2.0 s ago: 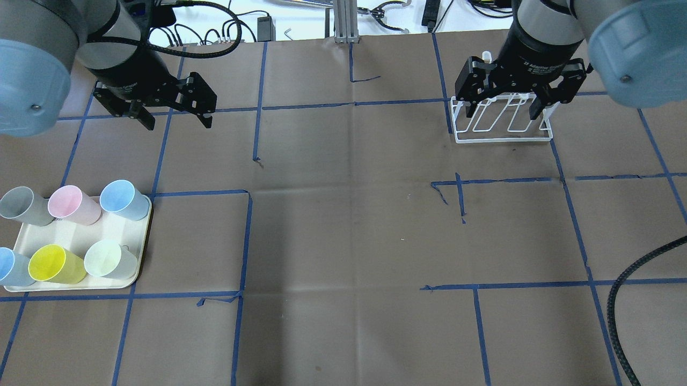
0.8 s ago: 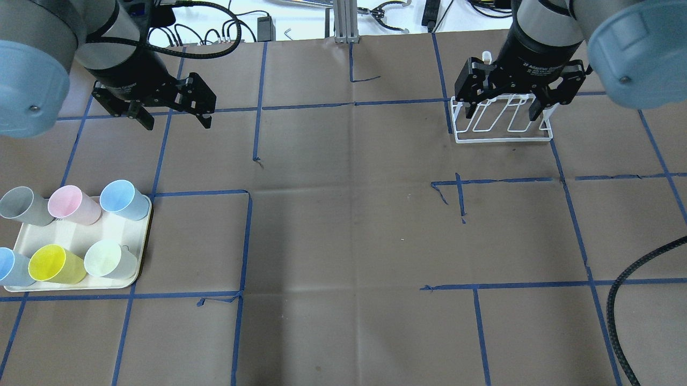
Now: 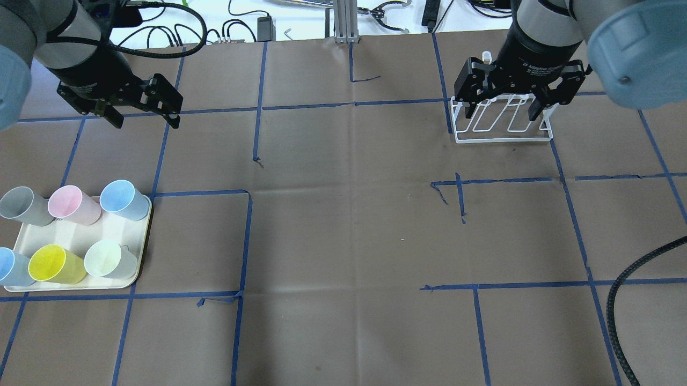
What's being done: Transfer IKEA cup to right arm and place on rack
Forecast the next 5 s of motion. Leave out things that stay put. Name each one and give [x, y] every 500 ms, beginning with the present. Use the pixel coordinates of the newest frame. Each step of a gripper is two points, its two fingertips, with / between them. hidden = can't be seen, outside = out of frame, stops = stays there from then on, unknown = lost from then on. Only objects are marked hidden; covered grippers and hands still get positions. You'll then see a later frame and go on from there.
light blue cup: [124, 200] [124, 200] [124, 200] [124, 200] [124, 200] [124, 200] [124, 201] [110, 194] [94, 155] [92, 108] [136, 84]
robot's left gripper: [124, 125]/[176, 125] [77, 150]/[127, 146] [70, 166]/[117, 162] [97, 184]/[139, 182] [120, 203]/[158, 201] [116, 206]/[154, 204] [122, 204]/[147, 203] [127, 201]/[128, 201] [98, 155]/[99, 155] [98, 100]/[100, 100] [145, 78]/[146, 77]

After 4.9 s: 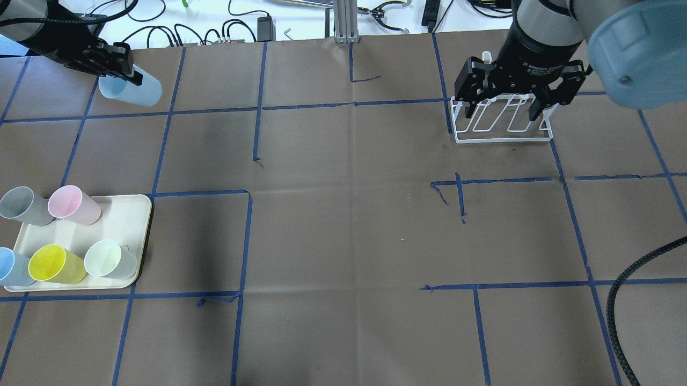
light blue cup: [130, 87] [188, 67] [230, 78] [273, 89] [314, 100] [318, 99] stops
robot's left gripper: [139, 80]/[140, 80] [192, 62]/[193, 62] [238, 62]/[239, 62] [293, 91]/[294, 92] [317, 117]/[318, 118] [322, 117]/[322, 118] stops
robot's right gripper: [470, 114]/[528, 117] [468, 115]/[526, 118] [462, 116]/[518, 124] [415, 81]/[462, 113] [392, 28]/[422, 77] [383, 43]/[399, 96] [365, 77]/[379, 129] [345, 92]/[361, 143] [341, 93]/[357, 143] [334, 91]/[348, 142] [328, 88]/[342, 138]

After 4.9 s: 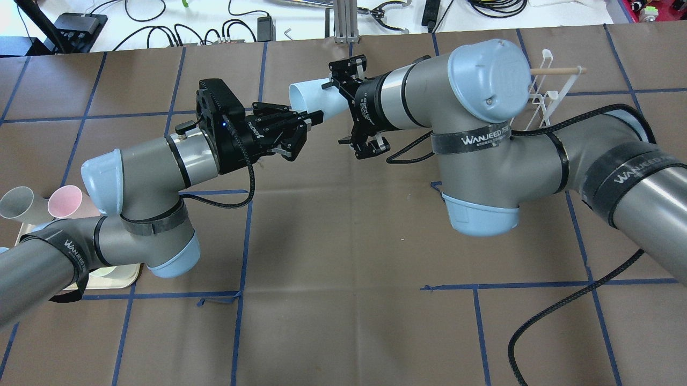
light blue cup: [319, 98] [319, 98] [319, 98] [319, 98] [319, 98] [317, 98] [314, 98] [313, 99] [315, 99] [338, 81] [386, 52]
robot's left gripper: [322, 114]/[322, 114] [322, 114]/[323, 115] [322, 113]/[323, 114] [322, 113]/[323, 114] [322, 113]/[323, 114] [322, 114]/[323, 114] [322, 113]/[322, 114] [316, 107]/[324, 115] [298, 100]/[324, 121] [245, 83]/[275, 102] [193, 75]/[228, 84]
robot's right gripper: [328, 88]/[342, 138] [324, 83]/[338, 132] [324, 77]/[338, 126] [323, 77]/[337, 126] [321, 73]/[336, 121] [321, 77]/[333, 118] [319, 79]/[329, 115] [315, 80]/[325, 115] [316, 79]/[327, 114] [335, 63]/[344, 98] [392, 34]/[404, 66]

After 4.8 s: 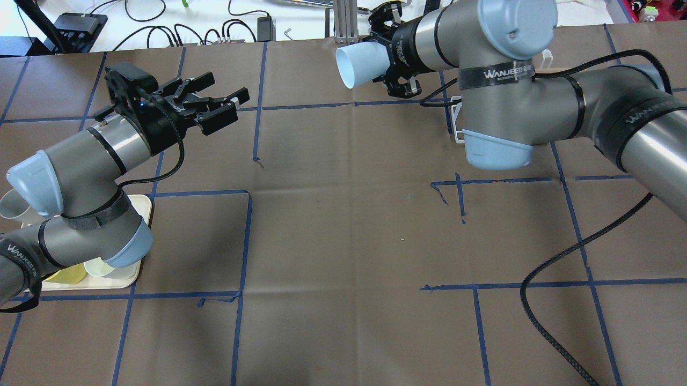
light blue cup: [364, 62] [421, 36] [477, 11] [492, 20] [501, 31] [494, 41] [486, 49] [486, 59] [485, 69] [485, 69] hidden
robot's left gripper: [214, 76]/[247, 91] [173, 63]/[212, 65] [176, 60]/[221, 56] [167, 117]/[217, 114] [160, 138]/[213, 132] [122, 149]/[175, 140] [75, 175]/[127, 167] [49, 224]/[98, 219] [49, 244]/[94, 240] [77, 255]/[119, 252] [95, 264]/[135, 262]
robot's right gripper: [369, 42]/[378, 77] [432, 16]/[452, 42] outside outside [491, 13]/[521, 12] [481, 23]/[510, 21] [475, 29]/[504, 27] [471, 35]/[505, 33] [473, 18]/[515, 16] outside outside/[434, 24]

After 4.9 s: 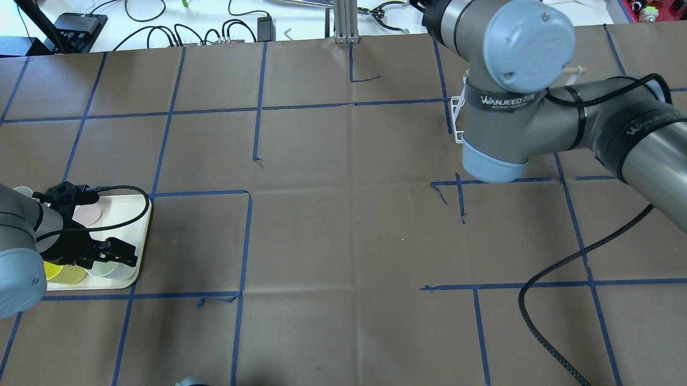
pale greenish-white cup: [111, 261] [111, 261] [109, 260] [100, 254] [77, 224] [47, 162] [89, 103] [161, 52] [220, 19] [271, 41] [294, 56]
robot's left gripper: [94, 264]/[134, 261] [98, 264]/[138, 261] [101, 260]/[135, 258] [113, 253]/[115, 253] [88, 219]/[90, 219] [51, 157]/[52, 157] [87, 98]/[88, 98] [168, 42]/[169, 42] [222, 18]/[223, 18] [271, 41]/[272, 41] [304, 86]/[305, 87]
robot's right gripper: outside/[440, 17] [370, 21]/[387, 70] [369, 21]/[381, 74] stops

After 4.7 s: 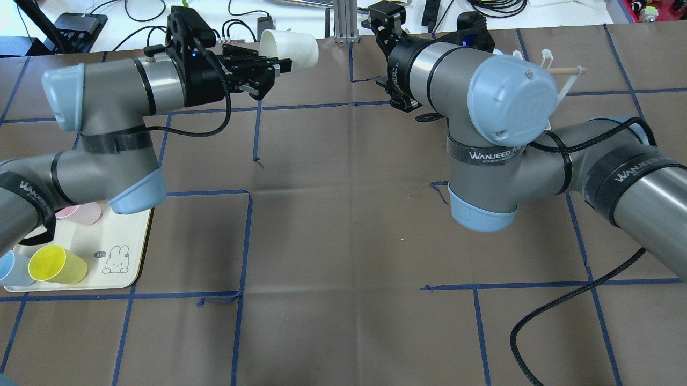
pale greenish-white cup: [289, 50] [296, 58] [303, 66] [310, 74] stops
robot's left gripper: [288, 60]/[289, 61] [308, 90]/[308, 91] [314, 91]/[315, 92] stops
robot's right gripper: [369, 24]/[381, 77] [369, 25]/[381, 77] [363, 36]/[376, 87] [355, 70]/[370, 119] [345, 76]/[354, 127] [322, 67]/[332, 119] [316, 56]/[326, 107] [314, 54]/[324, 104] [312, 50]/[322, 100] [312, 51]/[322, 99] [312, 53]/[319, 91]

